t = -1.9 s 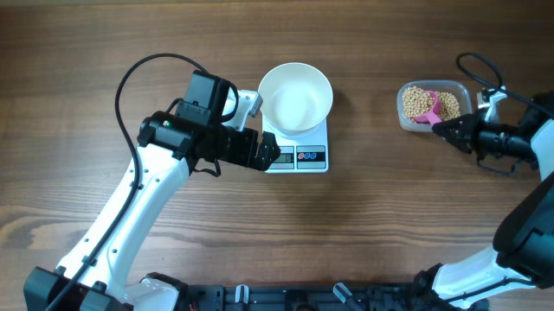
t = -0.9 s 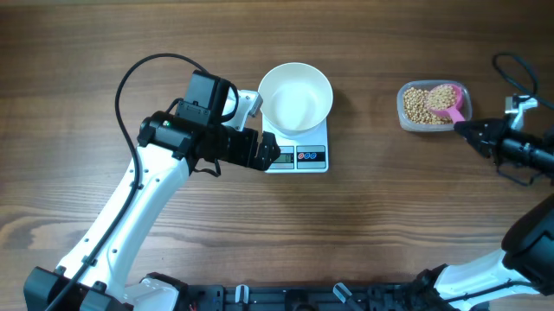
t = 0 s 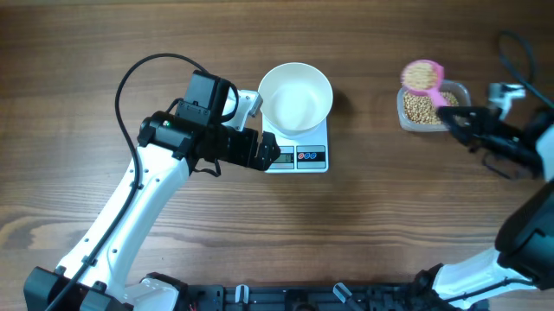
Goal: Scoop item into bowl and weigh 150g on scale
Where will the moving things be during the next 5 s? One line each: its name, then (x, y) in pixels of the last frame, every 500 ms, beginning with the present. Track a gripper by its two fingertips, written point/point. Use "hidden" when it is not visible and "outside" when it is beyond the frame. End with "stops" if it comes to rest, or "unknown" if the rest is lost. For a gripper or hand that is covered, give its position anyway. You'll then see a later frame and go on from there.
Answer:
pink measuring scoop: (425, 81) (350, 46) (329, 65) (320, 74) (318, 77) (315, 78) (307, 76) (305, 72) (330, 54) (449, 65) (452, 87)
robot's right gripper: (434, 110)/(433, 110) (368, 76)/(368, 76) (340, 89)/(341, 89) (324, 108)/(324, 108) (332, 105)/(333, 105) (331, 104)/(331, 104) (335, 101)/(335, 101) (325, 101)/(326, 101) (352, 84)/(353, 84) (458, 99)/(458, 99) (463, 128)/(463, 128)

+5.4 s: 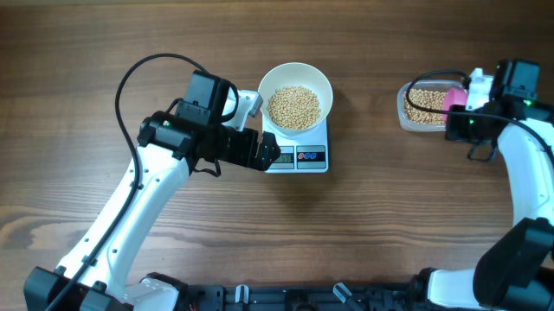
pink measuring scoop: (454, 104) (442, 103) (433, 105) (427, 107) (426, 108) (426, 108) (437, 107) (448, 108) (451, 102) (436, 86) (359, 77)
robot's right gripper: (455, 127)/(455, 127) (437, 127)/(438, 127) (430, 129)/(431, 129) (420, 131)/(420, 131) (426, 128)/(427, 128) (423, 126)/(423, 126) (441, 127)/(441, 127) (458, 131)/(458, 132) (456, 127)/(456, 127) (443, 115)/(443, 115) (376, 107)/(376, 107)

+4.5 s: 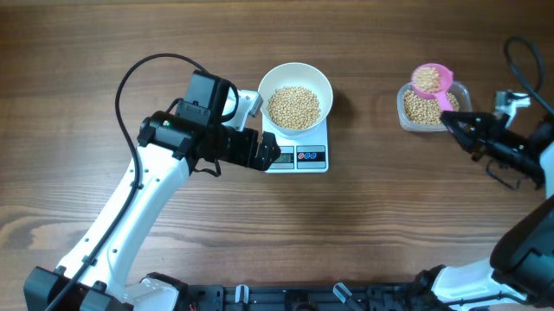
pink measuring scoop: (435, 85) (354, 77) (307, 66) (309, 67) (306, 77) (310, 73) (314, 69) (351, 57) (436, 84) (440, 92) (447, 106)
robot's right gripper: (439, 115)/(439, 115) (372, 106)/(372, 106) (326, 94)/(326, 94) (323, 98)/(323, 97) (322, 107)/(322, 107) (333, 99)/(333, 99) (335, 103)/(335, 102) (364, 91)/(364, 91) (438, 113)/(439, 113) (444, 120)/(444, 121) (445, 132)/(445, 132)

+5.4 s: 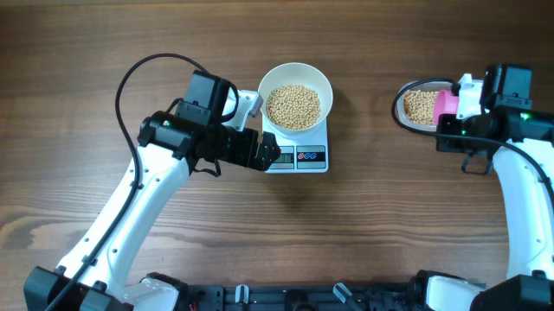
pink measuring scoop: (445, 108) (445, 101) (441, 104) (433, 105) (427, 105) (419, 105) (424, 106) (433, 106) (443, 105) (448, 102) (445, 94)
robot's right gripper: (446, 135)/(447, 135) (446, 129)/(446, 129) (443, 133)/(443, 133) (430, 134)/(430, 134) (421, 132)/(421, 132) (410, 133)/(410, 133) (411, 130)/(412, 130) (427, 130)/(427, 130) (448, 137)/(448, 137) (445, 129)/(445, 130) (443, 125)/(443, 125)

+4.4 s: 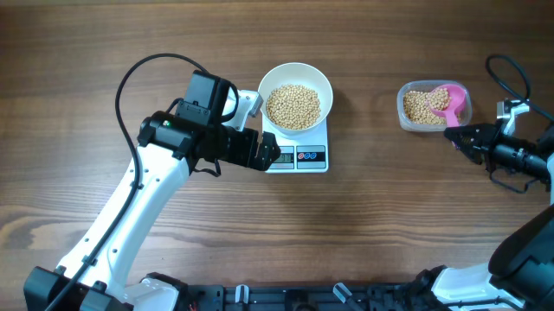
pink measuring scoop: (448, 104) (446, 96) (434, 89) (386, 82) (345, 79) (314, 78) (309, 79) (309, 79) (306, 82) stops
robot's right gripper: (446, 132)/(446, 132) (442, 127)/(442, 127) (436, 127)/(436, 127) (396, 126)/(396, 126) (336, 106)/(336, 106) (319, 112)/(319, 111) (322, 112)/(322, 111) (328, 110)/(328, 110) (319, 117)/(319, 116) (327, 112)/(328, 112) (322, 110)/(322, 109)

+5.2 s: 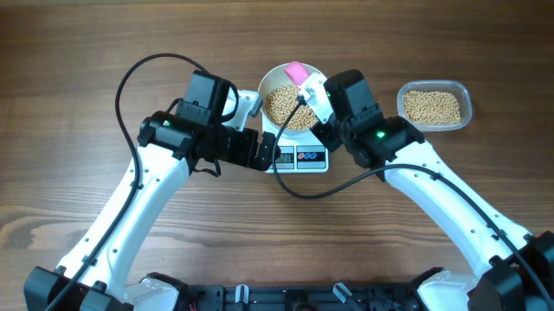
pink measuring scoop: (300, 79) (359, 60) (411, 80) (425, 92) (468, 96) (472, 97) (463, 93) (454, 89) (450, 93) (451, 90) hidden
robot's right gripper: (324, 111)/(324, 111) (365, 97)/(365, 97) (402, 120)/(402, 120) (415, 127)/(415, 128) (447, 131)/(448, 131) (450, 130)/(450, 130) (454, 116)/(454, 117) (447, 118)/(447, 118) (444, 123)/(444, 123) (447, 121)/(447, 121) (440, 128)/(441, 128)

